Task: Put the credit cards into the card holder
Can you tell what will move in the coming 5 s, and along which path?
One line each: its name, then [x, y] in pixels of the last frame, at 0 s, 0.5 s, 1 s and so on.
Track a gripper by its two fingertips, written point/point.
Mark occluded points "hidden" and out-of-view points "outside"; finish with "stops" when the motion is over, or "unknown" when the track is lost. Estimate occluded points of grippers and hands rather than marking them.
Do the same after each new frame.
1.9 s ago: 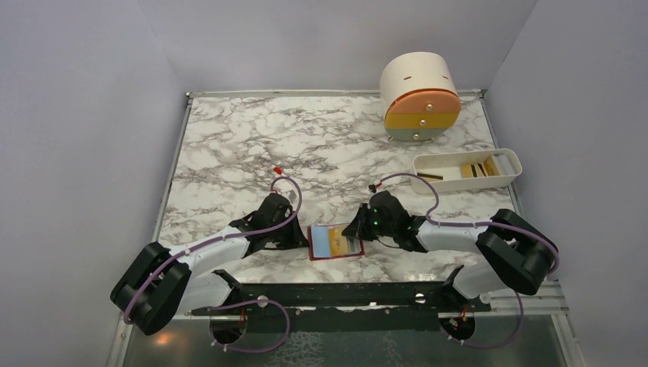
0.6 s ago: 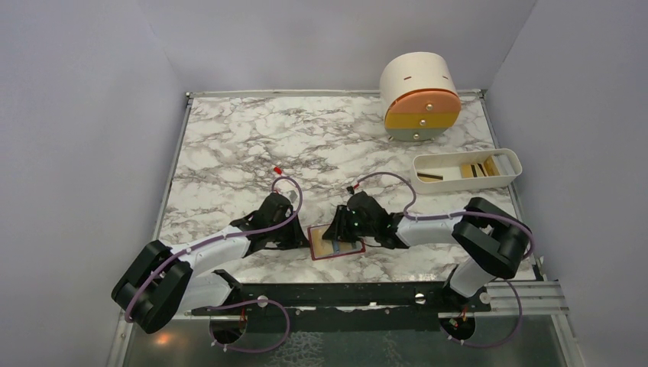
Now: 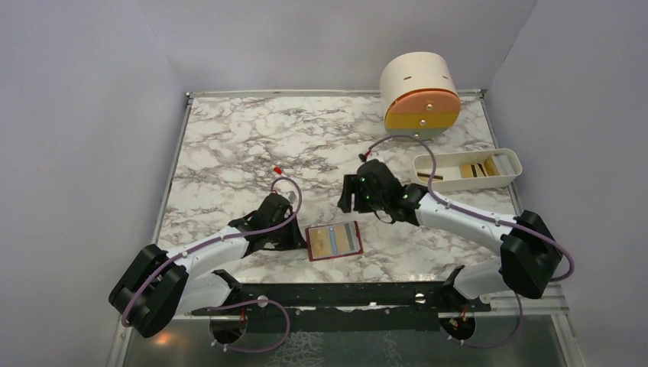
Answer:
gold card with black stripe: [472, 170] hidden hidden hidden hidden hidden [414, 188] [414, 188] [415, 187] [418, 186] [421, 184]
white oblong tray: [467, 169] [467, 169] [466, 170] [445, 177] [410, 189] [405, 191] [403, 193] [403, 193] [404, 192] [407, 190] [410, 188]
robot's right gripper: [340, 203]/[359, 202] [396, 162]/[420, 162] [395, 175]/[412, 173] [378, 189]/[392, 188] [342, 207]/[355, 203] [360, 185]/[378, 178] [425, 172]/[446, 166] [432, 177]/[450, 170] [435, 177]/[446, 173] [439, 174]/[444, 172] [434, 169]/[435, 169]

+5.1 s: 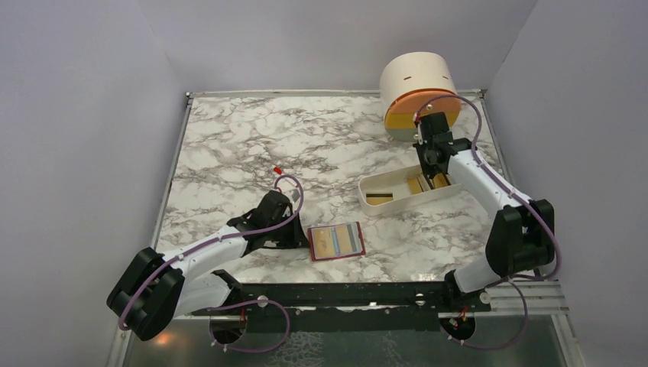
gold card with black stripe: [421, 183] [409, 185] [365, 235] [355, 232] [346, 229] [339, 230] [333, 236] [330, 240] [331, 241] stops
robot's left gripper: [308, 245]/[309, 245] [311, 246]/[312, 246] [314, 247]/[315, 247] [307, 242]/[314, 241] [320, 225]/[330, 222] [331, 224]/[335, 221] [331, 228]/[331, 228] [327, 237]/[327, 237] stops
robot's right gripper: [431, 169]/[433, 169] [406, 179]/[407, 179] [364, 227]/[365, 227] [354, 225]/[355, 226] [349, 221]/[350, 221] [343, 219]/[344, 219] [349, 222]/[355, 223] [361, 235]/[369, 236] [361, 240]/[366, 240] stops

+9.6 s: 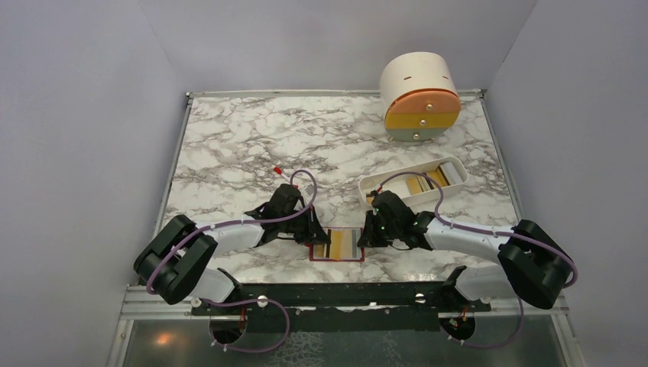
gold card with black stripe: [332, 243] [333, 245] [333, 245] [334, 245] [336, 243] [339, 243] [341, 244] [341, 244] [342, 244] [346, 245] [348, 245]
robot's left gripper: [330, 241]/[330, 241] [329, 243]/[329, 243] [331, 242]/[331, 242] [331, 240]/[331, 240] [332, 240]/[332, 240] [336, 239]/[336, 239] [332, 242]/[336, 241] [326, 241]/[335, 238] [332, 242]/[338, 241] [339, 244]/[345, 243] [335, 242]/[346, 240]

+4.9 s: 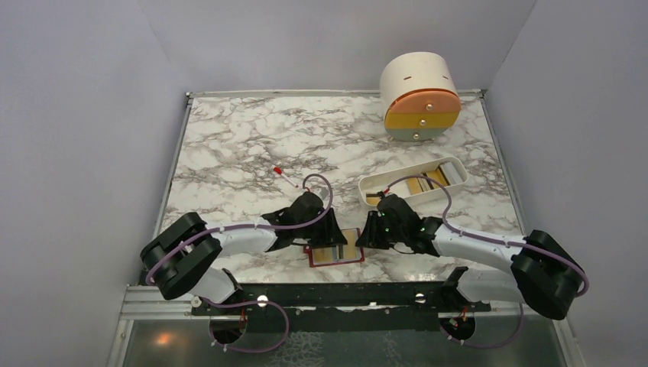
robot's left gripper: [337, 243]/[346, 241] [312, 232]/[330, 231] [299, 244]/[316, 243] [311, 248]/[313, 248] [316, 248]/[318, 248] [325, 246]/[327, 246] stops
robot's right gripper: [357, 243]/[363, 244] [354, 242]/[369, 244] [349, 240]/[365, 242] [349, 241]/[364, 244] [344, 238]/[357, 240] [331, 241]/[340, 243] [334, 237]/[340, 238] [332, 246]/[336, 246] [331, 231]/[340, 231] [357, 231]/[382, 231] [343, 242]/[357, 241]

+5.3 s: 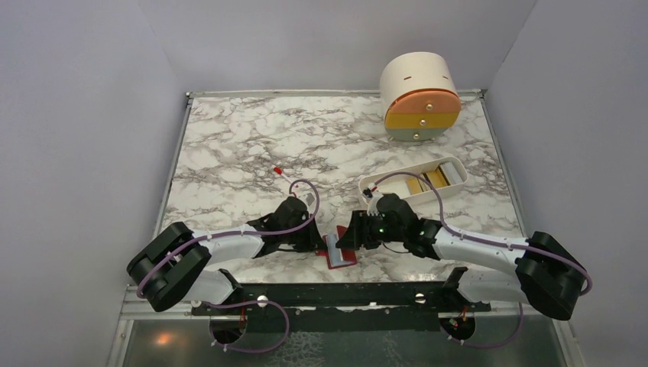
robot's left gripper: [325, 248]/[326, 247] [327, 248]/[328, 247] [317, 240]/[323, 238] [306, 243]/[307, 243] [318, 250]/[318, 250] [322, 246]/[323, 246] stops
robot's right gripper: [337, 245]/[348, 244] [339, 250]/[344, 250] [334, 250]/[339, 250] [334, 250]/[339, 250] [333, 250]/[339, 249] [331, 250]/[339, 249] [325, 249]/[335, 248] [326, 243]/[333, 243] [324, 243]/[331, 242] [325, 244]/[331, 244] [329, 245]/[330, 245]

